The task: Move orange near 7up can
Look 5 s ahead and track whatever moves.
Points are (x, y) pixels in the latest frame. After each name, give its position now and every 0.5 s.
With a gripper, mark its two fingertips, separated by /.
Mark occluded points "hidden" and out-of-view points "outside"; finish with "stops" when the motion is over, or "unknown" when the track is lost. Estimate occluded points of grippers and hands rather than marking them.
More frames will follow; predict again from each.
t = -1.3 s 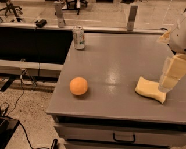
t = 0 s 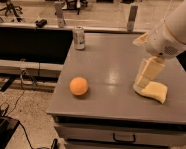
orange: (79, 86) (79, 86) (79, 86) (79, 86) (79, 86) (79, 86) (79, 86) (79, 86) (79, 86) (80, 83) (86, 74)
robot gripper: (137, 88)/(134, 43) (115, 90)/(113, 46) (97, 92)/(96, 51) (95, 93)/(94, 52) (91, 95)/(87, 54) (90, 98)/(83, 58) (88, 102)/(78, 63) (82, 97)/(75, 73) (79, 94)/(74, 76) (80, 90)/(76, 73) (85, 81)/(82, 64)

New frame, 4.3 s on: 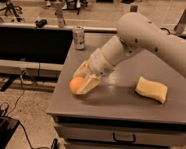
orange: (78, 86) (84, 77) (89, 68) (93, 60) (92, 54) (90, 48) (91, 45) (88, 44) (86, 45) (85, 46) (85, 49)
robot gripper: (78, 93)/(74, 76) (83, 84)/(80, 67) (88, 75)/(87, 58) (91, 67)/(90, 51) (90, 60)/(90, 46) (88, 54)/(89, 41) (87, 50)/(89, 39) (84, 49)/(87, 38) (82, 49)/(85, 39) (81, 52)/(85, 39) (80, 57)/(86, 38)

